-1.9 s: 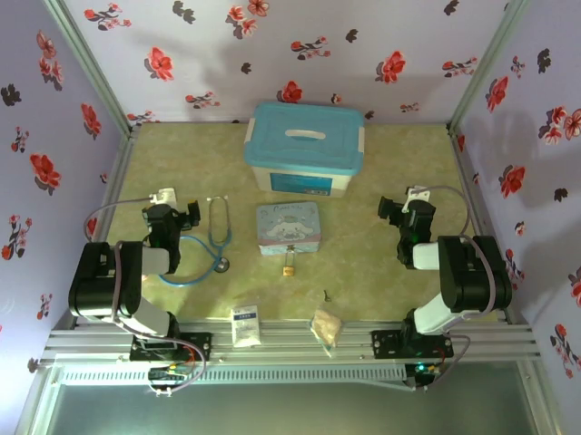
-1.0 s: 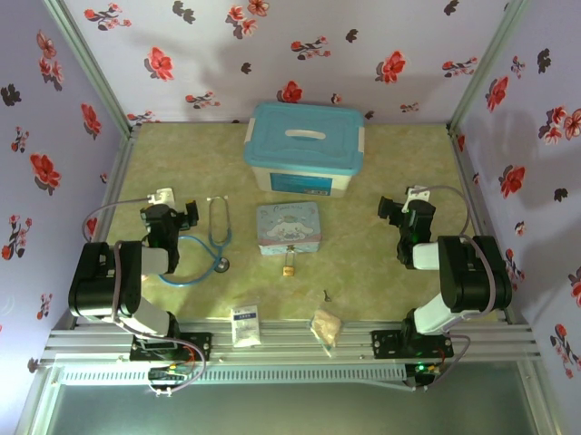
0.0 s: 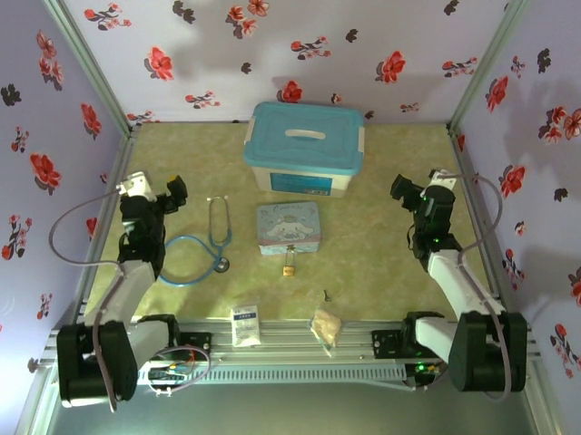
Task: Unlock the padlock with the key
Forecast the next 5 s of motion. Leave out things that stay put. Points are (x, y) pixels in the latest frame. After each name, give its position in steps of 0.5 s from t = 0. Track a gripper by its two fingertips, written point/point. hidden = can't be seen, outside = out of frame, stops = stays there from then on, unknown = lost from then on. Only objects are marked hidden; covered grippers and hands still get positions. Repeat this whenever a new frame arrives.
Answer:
robot's left gripper: (141, 187)/(174, 177) (199, 209)/(224, 201) (249, 244)/(273, 244) (262, 260)/(287, 262) (262, 256)/(287, 257) (262, 256)/(287, 256) (264, 251)/(288, 250) (279, 259)/(293, 246) (289, 261)/(294, 239) (299, 261)/(298, 236) (297, 255)/(295, 236)
robot's right gripper: (405, 178)/(436, 190) (360, 222)/(387, 229) (328, 282)/(353, 277) (320, 293)/(335, 288) (324, 299)/(336, 295) (328, 297)/(331, 296) (330, 291)/(330, 290) (325, 273)/(325, 273) (309, 250)/(309, 250) (292, 247)/(292, 247) (293, 252)/(293, 252)

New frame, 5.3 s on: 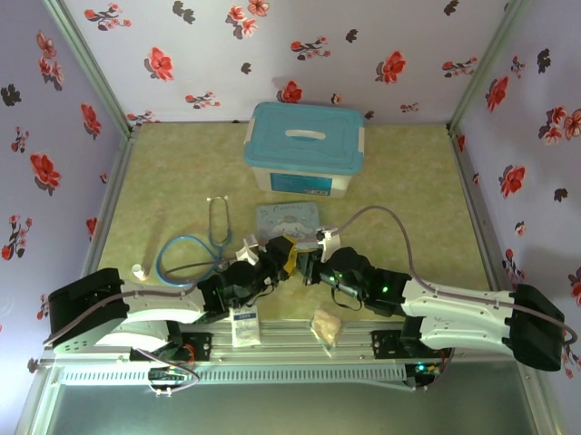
robot's left gripper: (296, 252)/(296, 240) (299, 248)/(299, 246) (296, 242)/(296, 242) (304, 227)/(304, 227) (312, 230)/(312, 230) (314, 229)/(314, 229) (311, 228)/(316, 232) (311, 231)/(316, 234) (312, 237)/(312, 237) (306, 229)/(306, 229) (306, 228)/(306, 228)
robot's right gripper: (296, 253)/(296, 253) (302, 254)/(302, 254) (301, 256)/(319, 251) (309, 252)/(317, 242) (312, 245)/(313, 237) (308, 241)/(308, 237) (310, 243)/(310, 243) (309, 248)/(309, 248) (308, 252)/(310, 246) (308, 249)/(309, 242) (306, 245)/(307, 240)

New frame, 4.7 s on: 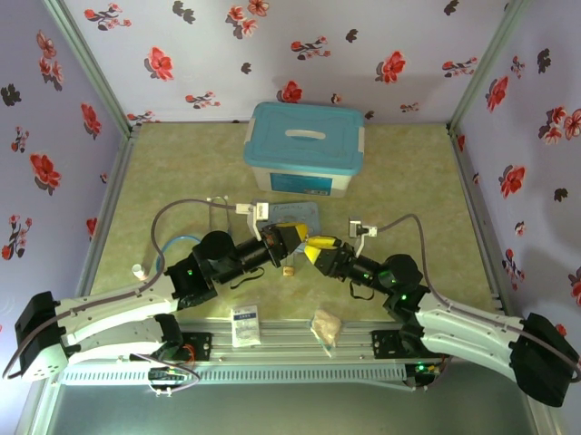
small metal key: (307, 241) hidden hidden hidden (314, 247) (319, 251) (323, 255) (323, 257) (323, 258) (320, 260) (313, 269)
robot's left gripper: (306, 226)/(306, 226) (306, 228)/(306, 228) (306, 229)/(306, 229) (305, 228)/(306, 229) (275, 236)/(297, 237) (277, 261)/(297, 262) (284, 260)/(299, 262) (285, 265)/(297, 267) (291, 264)/(298, 264) (294, 266)/(297, 266) (296, 265)/(298, 264)
robot's right gripper: (307, 247)/(308, 241) (307, 244)/(307, 240) (305, 243)/(305, 239) (305, 241)/(305, 240) (311, 249)/(311, 249) (325, 258)/(325, 258) (328, 261)/(328, 261) (328, 261)/(328, 261) (328, 263)/(328, 263) (326, 264)/(326, 264) (317, 277)/(317, 277)

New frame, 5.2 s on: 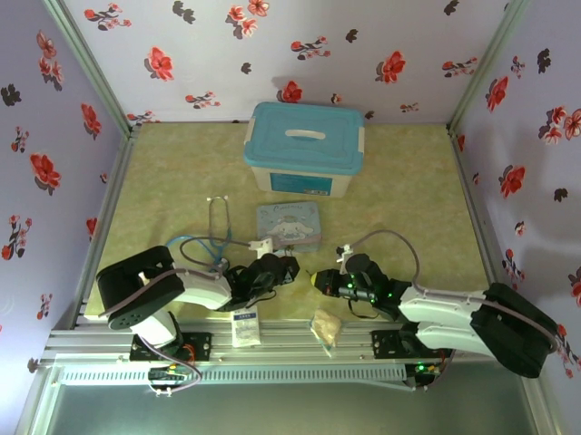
small metal key: (310, 274) (306, 273) (303, 272) (300, 271) (301, 268) (301, 264) (301, 263) (303, 261) (304, 256) (307, 255) (311, 256)
brass padlock: (290, 260) (290, 259) (290, 258) (289, 256) (289, 254) (288, 252) (288, 250) (290, 248) (292, 245) (296, 246) (300, 248)
robot's left gripper: (295, 263)/(297, 262) (296, 260)/(298, 259) (295, 260)/(297, 258) (296, 257)/(298, 256) (295, 256)/(297, 254) (295, 253)/(297, 251) (294, 251)/(295, 249) (296, 249)/(298, 247) (297, 244)/(298, 243) (300, 246)/(301, 244) (304, 249)/(305, 247)
robot's right gripper: (314, 278)/(314, 278) (305, 281)/(305, 281) (304, 277)/(304, 277) (305, 273)/(306, 273) (304, 271)/(304, 271) (305, 267)/(305, 267) (303, 265)/(303, 265) (306, 262)/(306, 262) (307, 258)/(307, 258) (310, 252)/(310, 252) (315, 256)/(315, 256)

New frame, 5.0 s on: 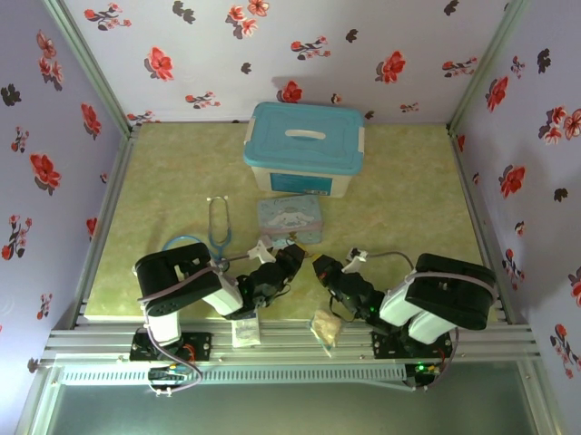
small metal key: (311, 256) (312, 257) (310, 259) (329, 257) (348, 256) (340, 260) (331, 265) (323, 269) (316, 254) hidden hidden
brass padlock: (300, 248) (302, 250) (301, 247) (308, 254) (315, 261) (313, 261) (311, 262) (310, 262) (308, 261) (308, 261) hidden
light blue cartoon tin box: (290, 220) (290, 220) (290, 219) (296, 223) (303, 227) stops
robot's left gripper: (303, 249)/(304, 247) (306, 250)/(307, 248) (304, 247)/(305, 244) (315, 246)/(315, 244) (319, 260)/(320, 258) (317, 258)/(318, 257) (316, 260)/(318, 258) (307, 266)/(312, 258) (299, 256)/(307, 245) (305, 256)/(308, 240) (297, 247)/(297, 240)
robot's right gripper: (314, 256)/(314, 256) (317, 258)/(317, 258) (310, 264)/(310, 264) (312, 265)/(312, 265) (345, 260)/(345, 260) (328, 286)/(329, 286) (325, 275)/(325, 275) (326, 270)/(326, 270) (317, 249)/(318, 249) (300, 258)/(300, 258) (296, 260)/(296, 260)

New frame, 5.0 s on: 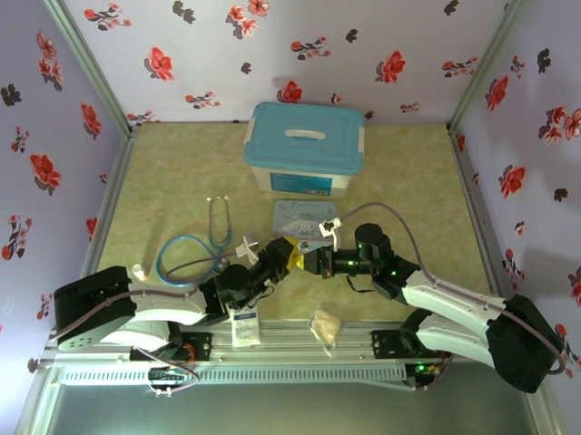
robot's left gripper: (297, 247)/(297, 240) (292, 251)/(294, 242) (300, 254)/(303, 249) (302, 255)/(302, 255) (291, 257)/(296, 252) (283, 259)/(289, 254) (284, 257)/(290, 253) stops
robot's right gripper: (296, 260)/(296, 260) (297, 262)/(297, 262) (295, 272)/(295, 272) (303, 278)/(303, 278) (316, 281)/(316, 281) (336, 288)/(341, 287) (336, 283)/(348, 280) (328, 282)/(342, 281) (333, 281)/(339, 281) (342, 285)/(350, 284) (348, 282)/(348, 282)

